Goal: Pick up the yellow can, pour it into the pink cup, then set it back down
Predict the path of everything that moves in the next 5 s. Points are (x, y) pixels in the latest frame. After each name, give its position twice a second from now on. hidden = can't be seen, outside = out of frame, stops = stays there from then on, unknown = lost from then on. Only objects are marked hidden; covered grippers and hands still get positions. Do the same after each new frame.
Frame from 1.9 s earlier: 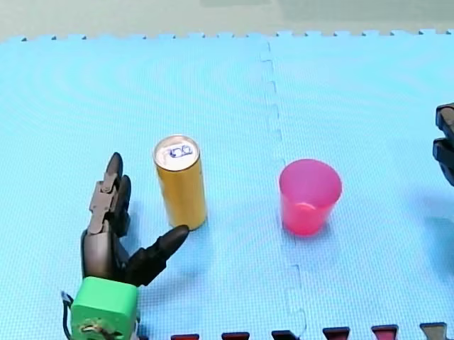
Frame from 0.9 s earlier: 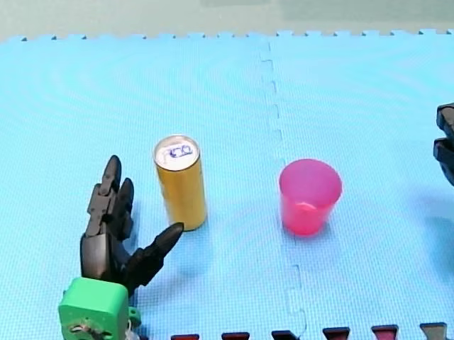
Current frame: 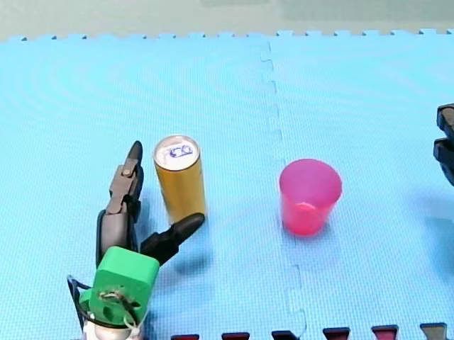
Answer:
robot's left hand: (172, 186) (188, 172) (190, 166) (192, 156) (186, 162) (183, 166) (181, 156) (185, 153) (188, 154) (190, 158) (188, 162)
robot's right hand: (440, 160) (441, 159) (443, 159) (444, 159) (447, 155) stops

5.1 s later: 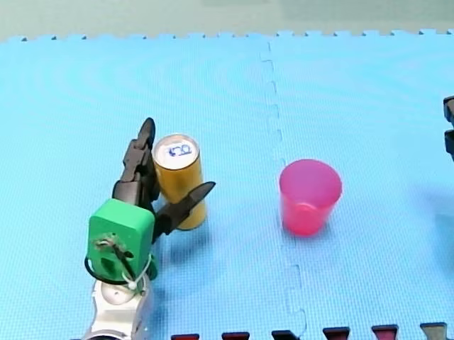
robot's left hand: (189, 163) (189, 166) (189, 170) (192, 175) (191, 177) (191, 177) (190, 175) (192, 173) (193, 175) (196, 172) (195, 161)

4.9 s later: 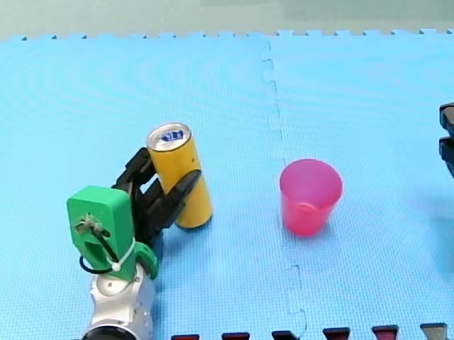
yellow can: (180, 176) (177, 171) (167, 169) (171, 133) (177, 126) (207, 124) (221, 127) (229, 134) (231, 132) (230, 126) (235, 111)
robot's left hand: (195, 162) (194, 158) (184, 154) (192, 122) (195, 117) (225, 119) (237, 122) (245, 140) (246, 136) (241, 130) (248, 107)
robot's right hand: (443, 159) (443, 159) (438, 160) (430, 161) (426, 162) (422, 163) (422, 163) (418, 161) (417, 162) (414, 163) (414, 159)

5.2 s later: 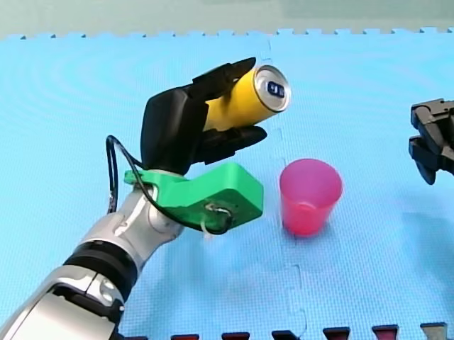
yellow can: (238, 106) (244, 117) (243, 130) (240, 132) (238, 130) (239, 122) (236, 120) (230, 125) (227, 139) (213, 149) (195, 161)
robot's left hand: (251, 107) (254, 119) (245, 133) (240, 132) (237, 135) (242, 125) (245, 118) (237, 124) (244, 141) (221, 142) (212, 155)
robot's right hand: (414, 158) (414, 160) (413, 166) (413, 169) (414, 169) (416, 170) (420, 168) (424, 166) (425, 168) (434, 166) (435, 166)

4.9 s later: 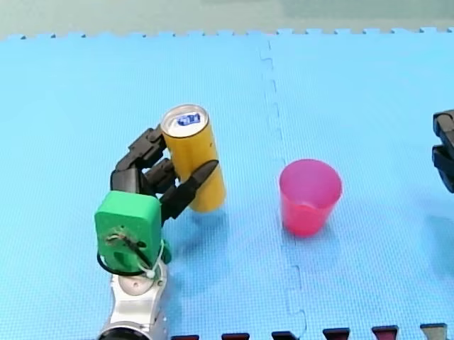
yellow can: (195, 159) (198, 174) (203, 181) (204, 176) (204, 178) (208, 185) (212, 191) (207, 188) (200, 189) stops
robot's left hand: (212, 153) (215, 167) (218, 172) (218, 169) (220, 170) (225, 181) (225, 186) (212, 176) (197, 177) (197, 177) (184, 175)
robot's right hand: (435, 166) (436, 165) (437, 163) (440, 160) (441, 160) (443, 160) (445, 160) (446, 159) (446, 159) (443, 160) (442, 158)

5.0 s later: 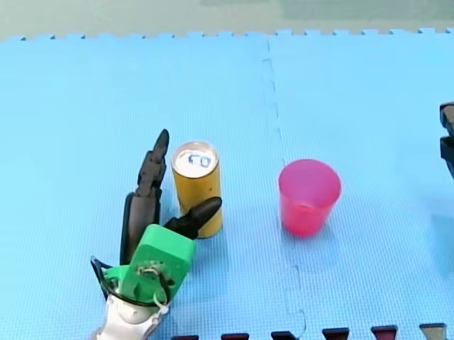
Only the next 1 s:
robot's left hand: (186, 175) (178, 190) (180, 198)

